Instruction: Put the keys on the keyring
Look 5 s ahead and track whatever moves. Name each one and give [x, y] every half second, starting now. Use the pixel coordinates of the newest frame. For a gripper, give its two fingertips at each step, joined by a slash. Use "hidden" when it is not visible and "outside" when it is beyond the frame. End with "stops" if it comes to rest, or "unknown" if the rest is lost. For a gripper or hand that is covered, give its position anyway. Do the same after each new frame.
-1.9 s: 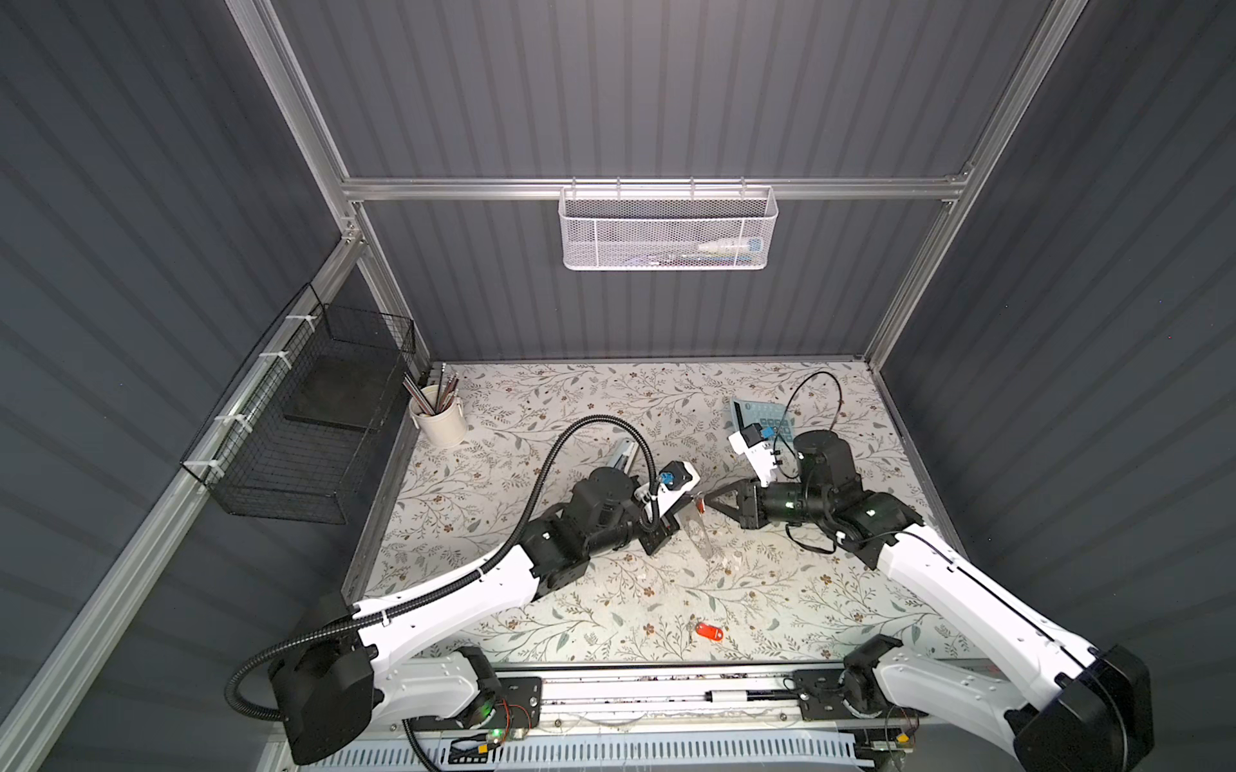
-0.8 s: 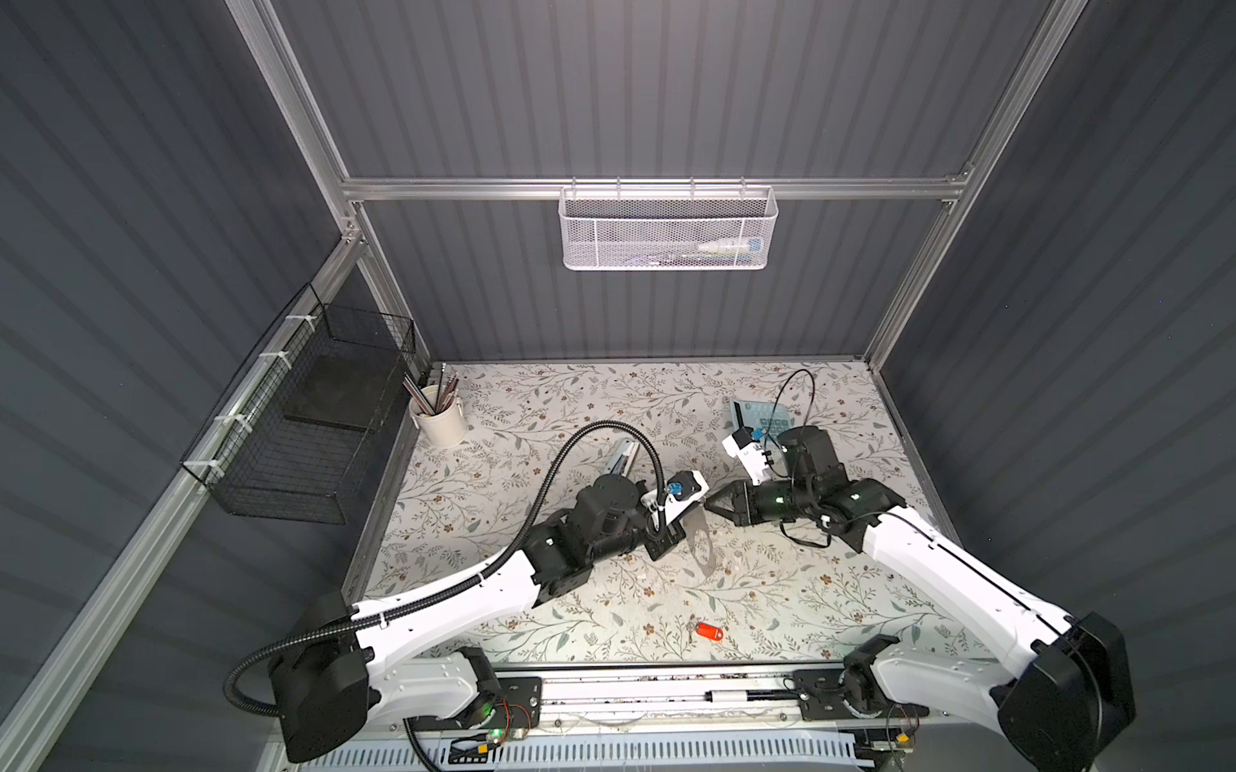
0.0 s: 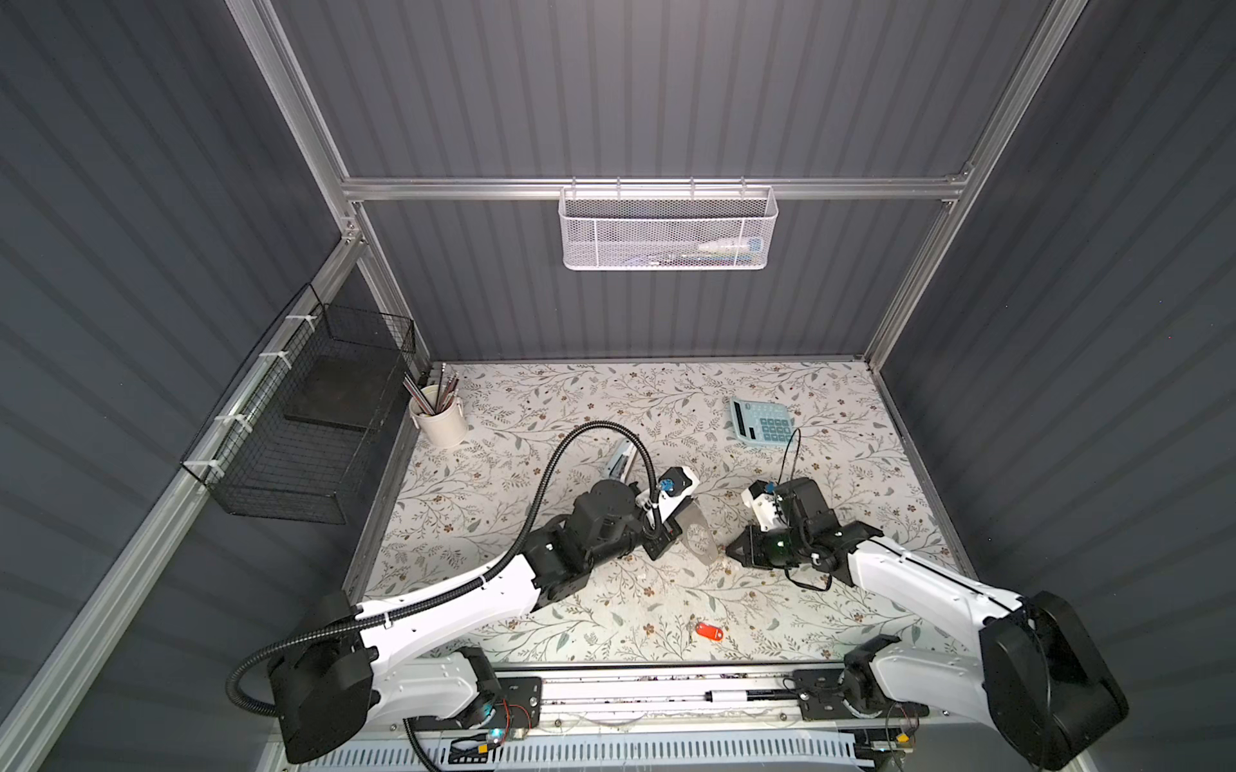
robot's right gripper: [728, 551]/[729, 552] [742, 546]/[743, 546] [728, 534]/[729, 534] [720, 549]/[721, 549] [751, 549]/[752, 550] [749, 548]/[755, 551] [751, 518]/[769, 526] [727, 479]/[735, 471] [708, 489]/[711, 479] stops

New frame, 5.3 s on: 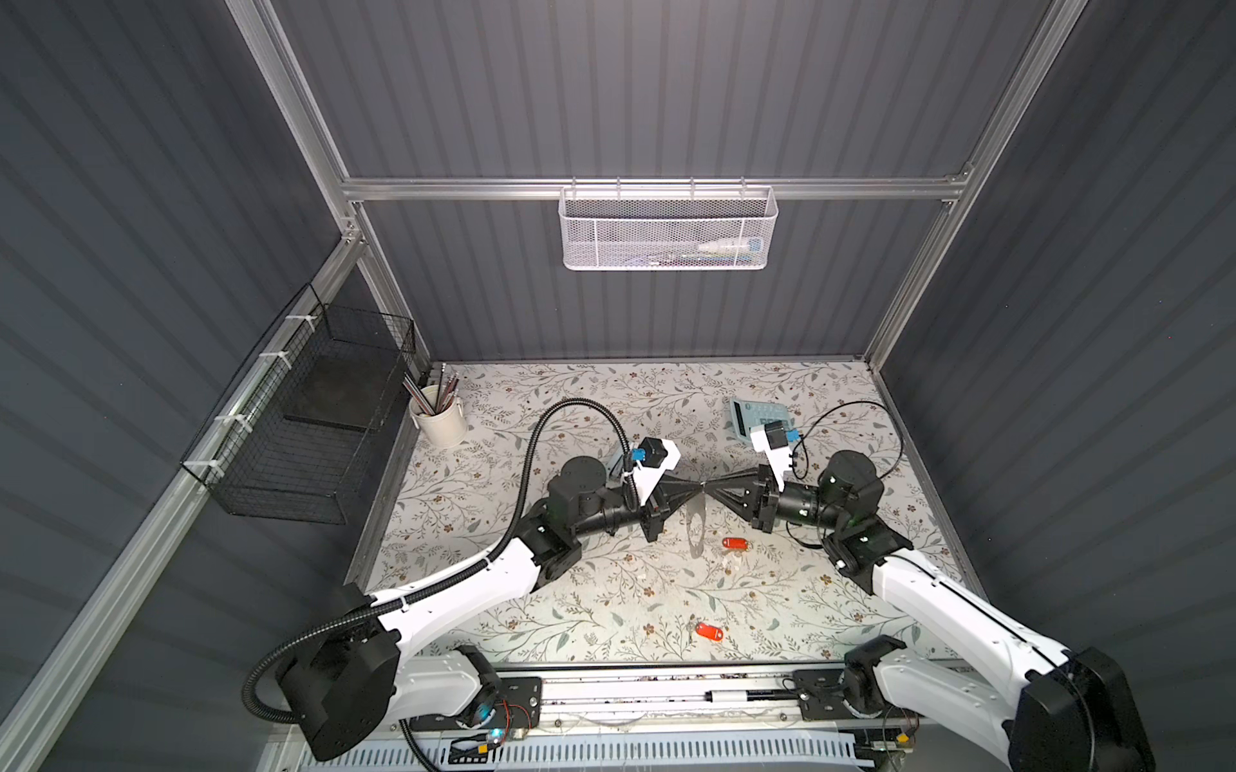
robot's left gripper: [701, 488]/[702, 488] [700, 486]/[700, 487] [685, 472]/[694, 487] [685, 467]/[692, 484] [694, 480]/[697, 490] [699, 489]/[701, 498] [702, 496]/[702, 497] [683, 498]/[683, 499] stops
robot's right gripper: [706, 487]/[706, 484] [706, 489]/[706, 488] [706, 490]/[706, 490] [705, 495]/[705, 494] [704, 499]/[704, 498] [704, 499]/[704, 498] [704, 499]/[704, 498] [728, 477]/[741, 469] [755, 523]/[773, 530] [745, 546]/[762, 552] [744, 545]/[753, 550]

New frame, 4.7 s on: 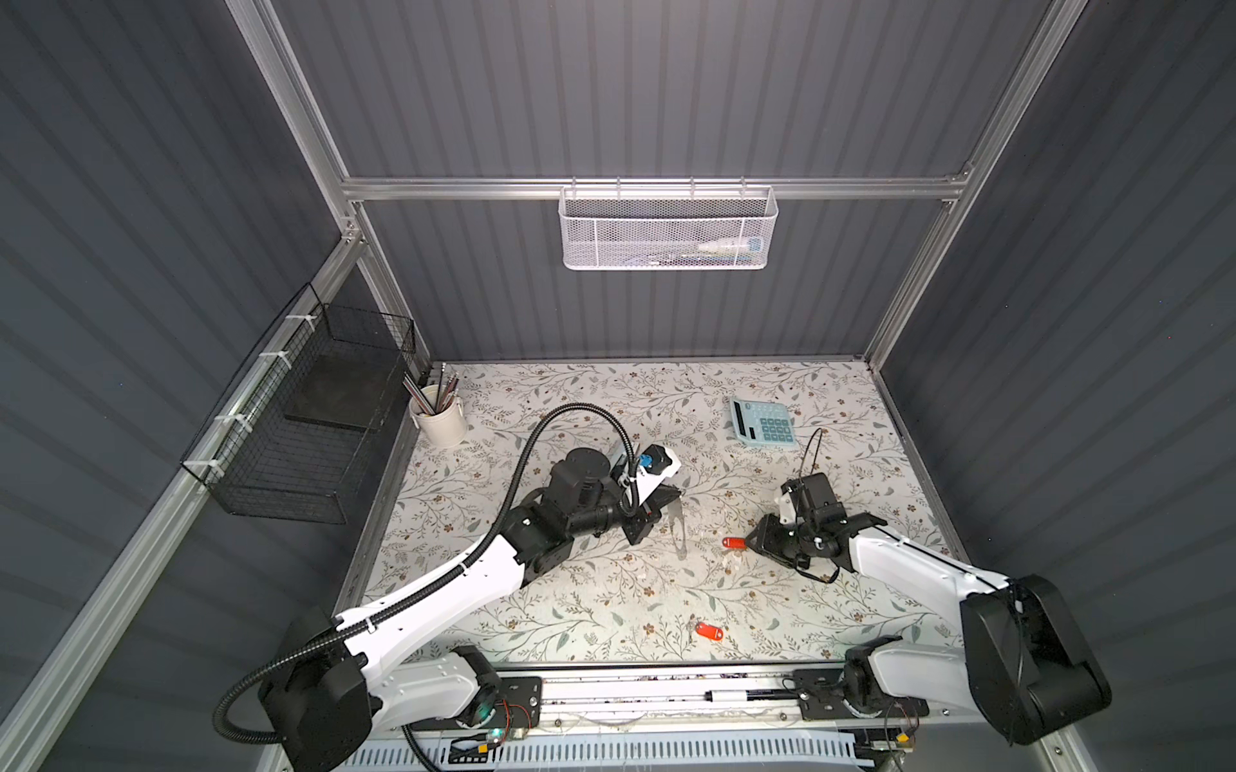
key with red tag: [732, 544] [730, 543] [728, 542] [729, 540] [733, 526] [725, 514] [702, 509] [693, 515] stops
robot's right gripper: [747, 542]/[761, 549] [744, 544]/[751, 547] [744, 542]/[749, 544] [744, 544]/[747, 546] [747, 515]/[747, 515] [721, 507]/[721, 507] [702, 506]/[703, 506] stops

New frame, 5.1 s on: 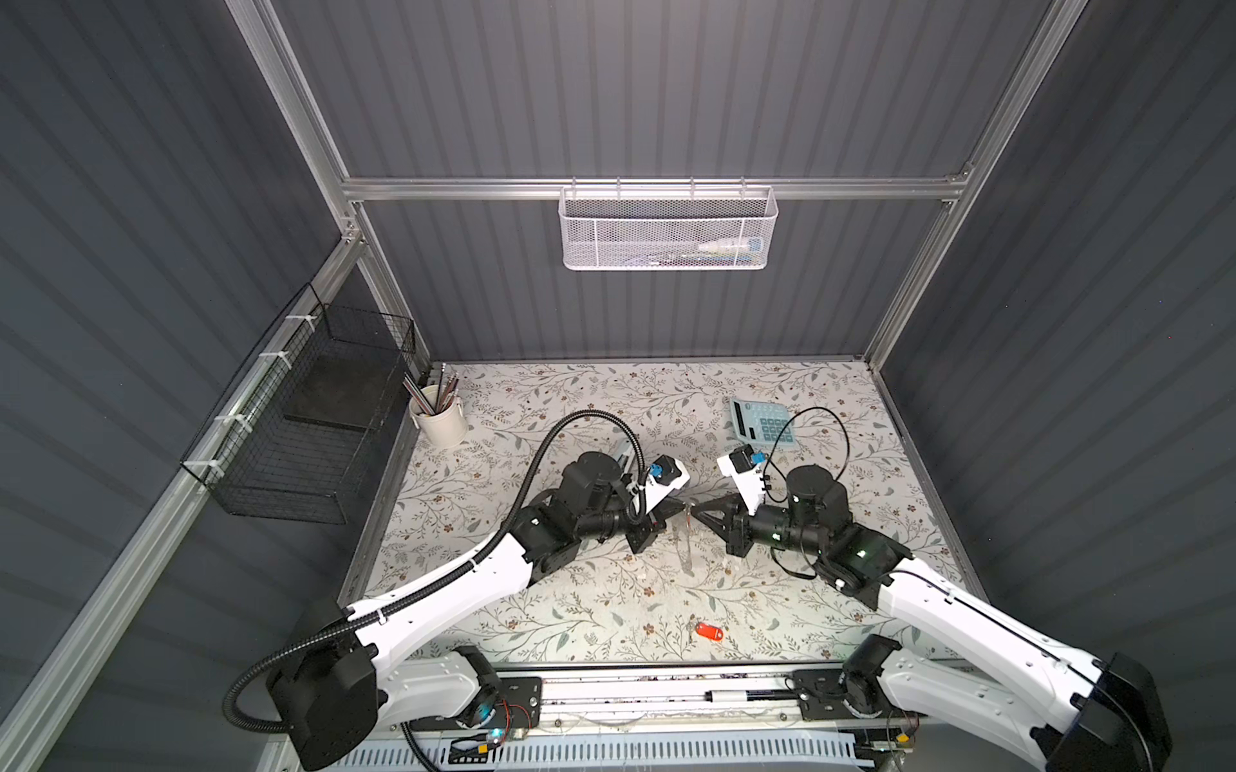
metal keyring with flat handle: [684, 538] [684, 538] [674, 538] [667, 537] [667, 535] [675, 525] [689, 515] [694, 505] stops
key with red tag: [689, 511] [689, 511] [680, 513] [671, 518] [671, 514] [681, 502] [693, 496] hidden hidden hidden [709, 486]
robot's left gripper: [684, 507]/[684, 508] [683, 506]/[683, 507] [677, 505]/[677, 506] [670, 506]/[671, 507] [670, 500]/[670, 501] [674, 488]/[674, 489] [683, 471]/[684, 472] [694, 467]/[694, 468] [704, 460]/[704, 461] stops
robot's right gripper: [693, 509]/[694, 509] [692, 509]/[693, 508] [685, 508]/[686, 507] [678, 509]/[679, 509] [676, 511]/[677, 511] [685, 502]/[685, 502] [706, 504]/[711, 502] [734, 467]/[748, 462] [723, 463]/[725, 454] [715, 469]/[715, 463] [712, 468]/[713, 468]

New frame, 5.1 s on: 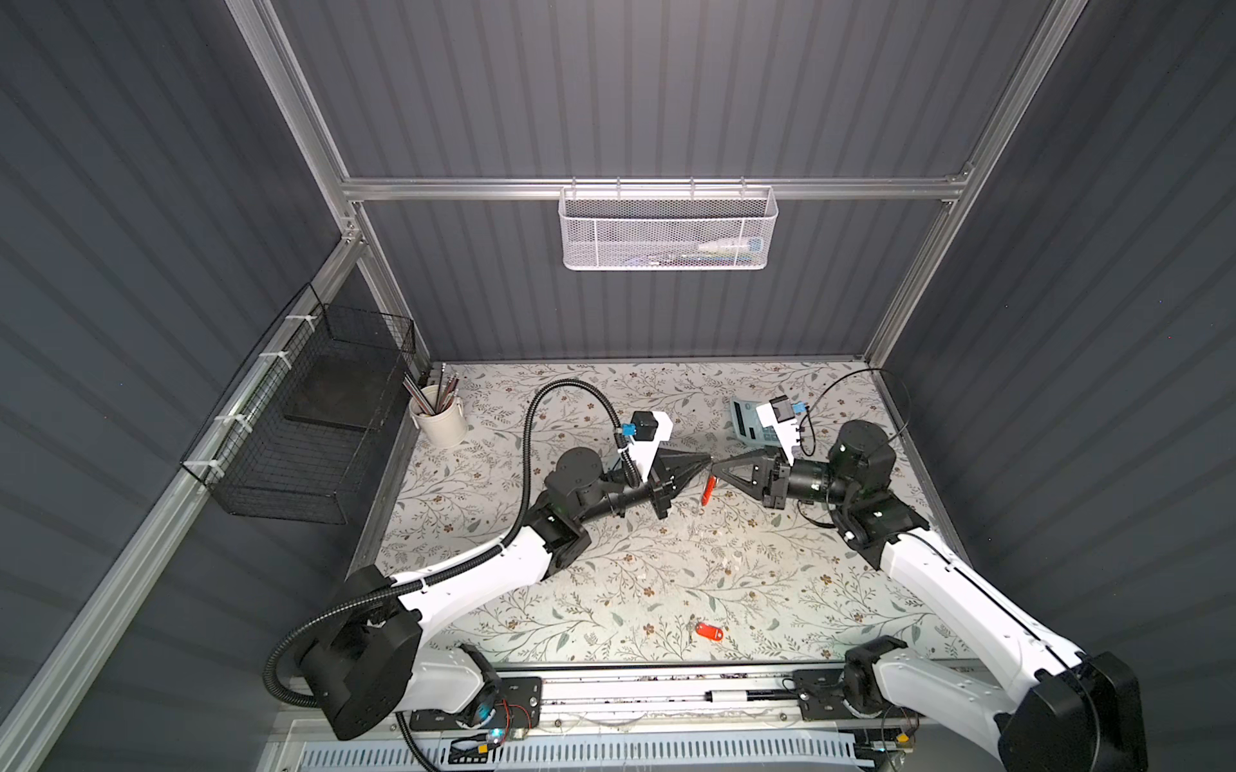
metal keyring with flat handle: [703, 504] [698, 504] [696, 508] [698, 511] [699, 513] [699, 515] [699, 515] [705, 508] [715, 502] [721, 497] [725, 492]
robot's left gripper: [710, 458]/[710, 459] [707, 458]/[707, 458] [679, 444]/[694, 465] [675, 442]/[687, 472] [689, 445]/[696, 469] [701, 460]/[705, 475] [706, 474]/[707, 480] [707, 474]/[707, 475] [714, 469]/[714, 470] [726, 461]/[727, 462] [725, 446]/[726, 447]
robot's right gripper: [712, 469]/[712, 468] [713, 470]/[713, 469] [713, 474]/[713, 474] [714, 477]/[714, 477] [711, 481]/[711, 480] [710, 483]/[710, 482] [709, 483]/[709, 483] [723, 475]/[728, 466] [734, 465]/[742, 453] [734, 458]/[739, 450] [738, 449]/[742, 443]

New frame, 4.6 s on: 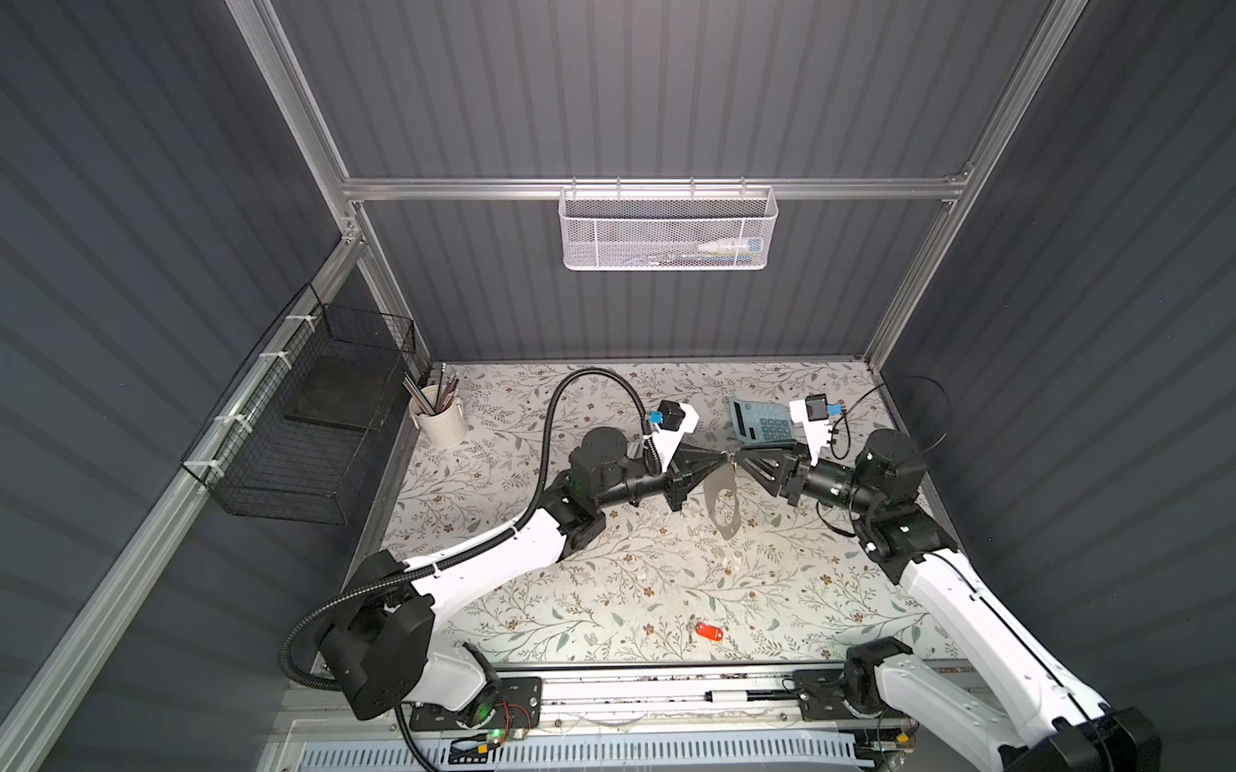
metal keyring with flat handle: [722, 496] [726, 491] [725, 488] [717, 487] [708, 487] [713, 488] [723, 490] [713, 511] [707, 518] stops
key with red tag: hidden hidden hidden hidden [734, 469] [734, 471] [735, 470] [725, 489] [719, 496] stops
robot's left gripper: [724, 456]/[725, 457] [726, 448]/[727, 449] [727, 449]/[727, 449] [727, 449]/[728, 449] [728, 448]/[728, 449] [732, 452]/[732, 452] [723, 453]/[723, 454] [710, 471]/[710, 472] stops
robot's right gripper: [736, 455]/[742, 448] [738, 448]/[741, 442] [739, 447]/[739, 447] [736, 450]/[736, 449] [734, 452]/[734, 451] [734, 460]/[735, 459] [739, 467]/[745, 463] [753, 463]/[761, 457] [719, 481]/[721, 470] [714, 482]/[714, 477] [711, 480]/[712, 479]

